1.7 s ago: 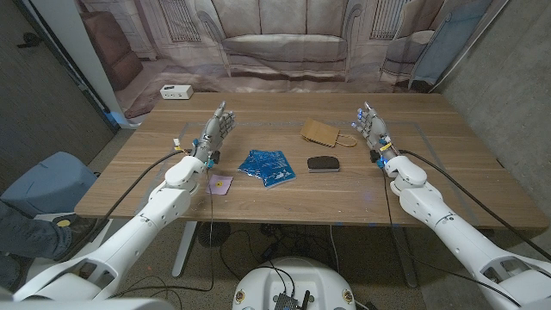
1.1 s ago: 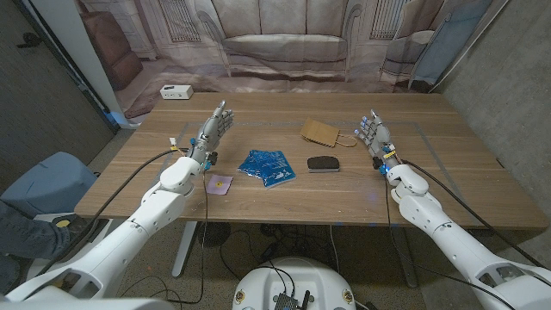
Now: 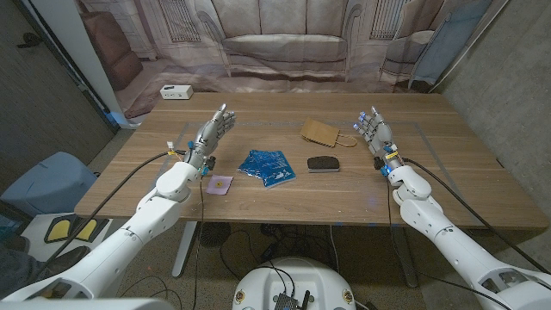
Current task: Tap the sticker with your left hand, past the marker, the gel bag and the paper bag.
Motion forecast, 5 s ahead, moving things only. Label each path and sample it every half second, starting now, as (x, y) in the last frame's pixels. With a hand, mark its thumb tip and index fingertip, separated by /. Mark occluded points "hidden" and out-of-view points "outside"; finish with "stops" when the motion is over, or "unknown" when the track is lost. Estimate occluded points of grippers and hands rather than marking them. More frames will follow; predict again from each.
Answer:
left robot hand: (225, 105)/(233, 113) (219, 107)/(228, 114) (213, 108)/(222, 115) (207, 112)/(217, 117) (201, 116)/(212, 121) (195, 122)/(207, 126) (190, 129)/(203, 132) (185, 135)/(199, 138) (184, 141)/(196, 142) (186, 144)/(193, 143) (191, 146)/(191, 144)
right robot hand: (373, 108)/(362, 114) (373, 109)/(362, 115) (373, 110)/(362, 116) (373, 111)/(362, 117) (373, 112)/(362, 118) (372, 113)/(361, 119) (370, 114)/(360, 119) (369, 115)/(360, 120) (368, 116)/(359, 121) stops

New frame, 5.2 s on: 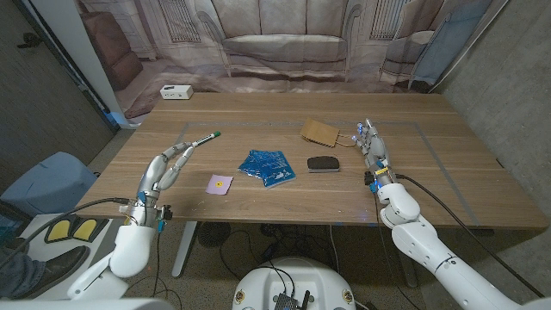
left robot hand: (193, 147)/(191, 144) (201, 152)/(193, 145) (208, 159)/(195, 149) (212, 162)/(199, 152) (218, 163)/(202, 157) (223, 165)/(204, 161) (225, 170)/(206, 165) (229, 175)/(209, 170) (232, 178)/(213, 173) (235, 182)/(215, 177) (236, 184)/(217, 178)

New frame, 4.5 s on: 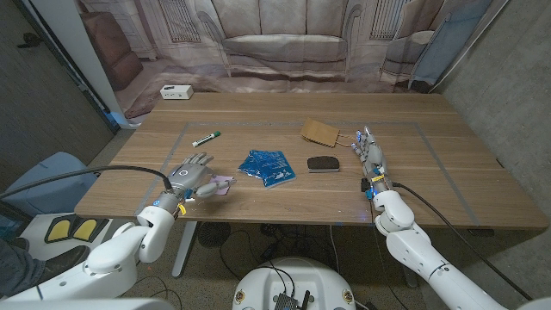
robot's left hand: (225, 177) (226, 180) (228, 183) (229, 184) (229, 188) (230, 192) (229, 194) (227, 191) (227, 187) (227, 184) (228, 177)

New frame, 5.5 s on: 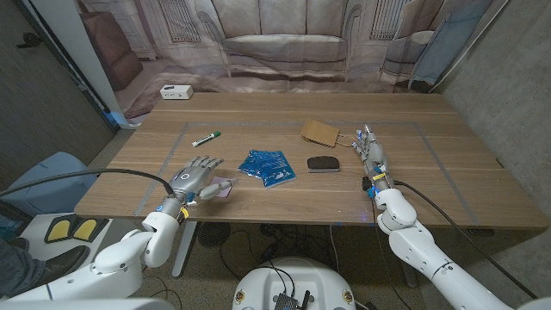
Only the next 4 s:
left robot hand: (237, 180)/(223, 160) (235, 175)/(220, 155) (235, 166)/(220, 149) (235, 157)/(221, 143) (234, 147)/(221, 138) (235, 138)/(227, 134) (242, 129)/(236, 129) (244, 115)/(240, 119) (244, 104)/(247, 109)
right robot hand: (366, 126)/(359, 131) (366, 126)/(358, 131) (365, 127)/(358, 132) (366, 126)/(358, 132) (369, 126)/(360, 130) (374, 124)/(365, 129) (382, 125)/(371, 129) (387, 123)/(375, 128) (388, 121)/(377, 125)

